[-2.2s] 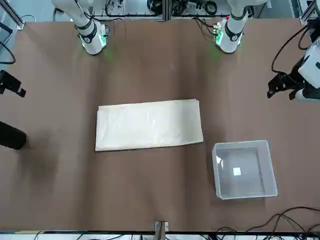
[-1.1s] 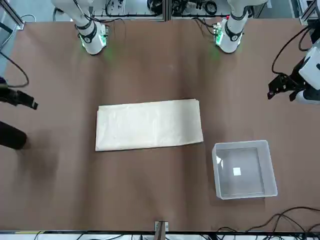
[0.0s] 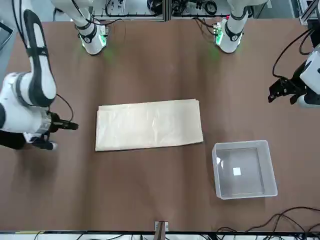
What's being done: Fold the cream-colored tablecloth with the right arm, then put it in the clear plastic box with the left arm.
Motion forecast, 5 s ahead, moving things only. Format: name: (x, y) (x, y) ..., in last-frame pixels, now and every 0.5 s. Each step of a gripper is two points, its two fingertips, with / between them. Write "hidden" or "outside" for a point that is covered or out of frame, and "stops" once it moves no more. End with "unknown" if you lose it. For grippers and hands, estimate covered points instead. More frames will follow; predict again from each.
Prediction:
left gripper: (78, 125)/(76, 130) (91, 128)/(89, 133) (96, 132)/(94, 137) (102, 133)/(96, 140) (103, 131)/(97, 137) (103, 130)/(98, 136) (104, 130)/(99, 135) (104, 130)/(101, 134) stops

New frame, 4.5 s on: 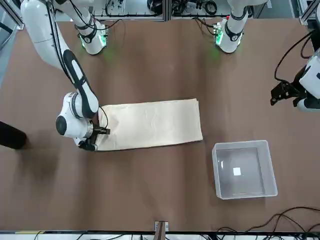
cream-colored tablecloth: (149, 125) (149, 125) (148, 125) (145, 123) (143, 122) (144, 121) (149, 119) (154, 118) (157, 119) (159, 120) (161, 120)
left gripper: (104, 131)/(102, 133) (104, 132)/(102, 134) (104, 129)/(102, 131) (103, 124)/(102, 126) (103, 118)/(102, 120) (109, 112)/(107, 114) (118, 106)/(117, 108) (128, 100)/(126, 102) (136, 102)/(134, 104) (143, 106)/(142, 109) (149, 106)/(147, 108)

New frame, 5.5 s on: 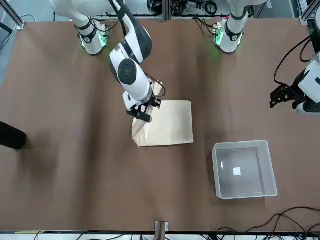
left gripper: (154, 106)/(153, 107) (159, 104)/(158, 106) (161, 104)/(160, 106) (163, 104)/(161, 106) (164, 104)/(163, 106) (164, 104)/(163, 106) (164, 108)/(163, 111) (165, 113)/(164, 115) (165, 114)/(163, 116) (165, 115)/(163, 117) (166, 112)/(161, 117)

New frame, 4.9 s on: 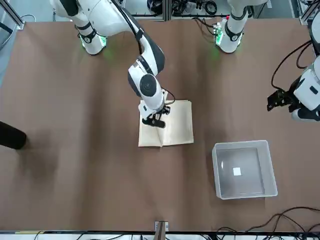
left gripper: (166, 113)/(161, 117) (167, 112)/(161, 116) (168, 111)/(161, 116) (169, 110)/(161, 116) (171, 107)/(164, 113) (174, 106)/(167, 112) (178, 106)/(170, 110) (181, 106)/(172, 110) (181, 107)/(172, 111) (173, 119)/(165, 122) (176, 119)/(168, 122)

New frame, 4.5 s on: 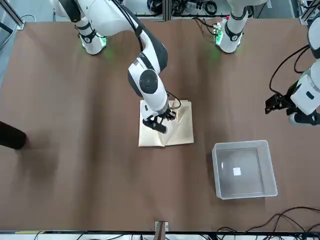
left gripper: (173, 119)/(165, 122) (176, 119)/(168, 122) (179, 119)/(171, 122) (170, 123)/(161, 127) (155, 127)/(144, 132) (115, 130)/(99, 137) (75, 131)/(59, 139) (43, 127)/(41, 132) (25, 113)/(23, 118) (23, 102)/(21, 107) (22, 96)/(20, 102)
right gripper: (266, 113)/(287, 115) (266, 113)/(287, 115) (266, 113)/(287, 115) (266, 113)/(287, 115) (263, 113)/(284, 116) (246, 114)/(263, 119) (212, 116)/(227, 122) (195, 122)/(204, 128) (188, 131)/(196, 135) (186, 133)/(192, 136) (186, 131)/(189, 134)

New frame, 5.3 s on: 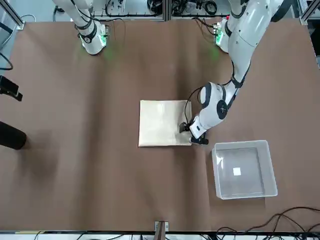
cream-colored tablecloth: (166, 123) (166, 122) (180, 117) (194, 109) (187, 106) (180, 103) (173, 100) stops
left gripper: (22, 95)/(21, 101) (27, 103)/(26, 109) (31, 107)/(29, 112) (30, 106)/(27, 112) (28, 106)/(25, 112) stops
right gripper: (186, 130)/(188, 131) (186, 126)/(189, 128) (200, 121)/(202, 123) (207, 113)/(210, 115) (196, 108)/(197, 110) (184, 104)/(183, 105) (173, 99)/(170, 101) (175, 99)/(168, 101) (180, 101)/(172, 105) (184, 104)/(187, 115) (183, 107)/(189, 118)

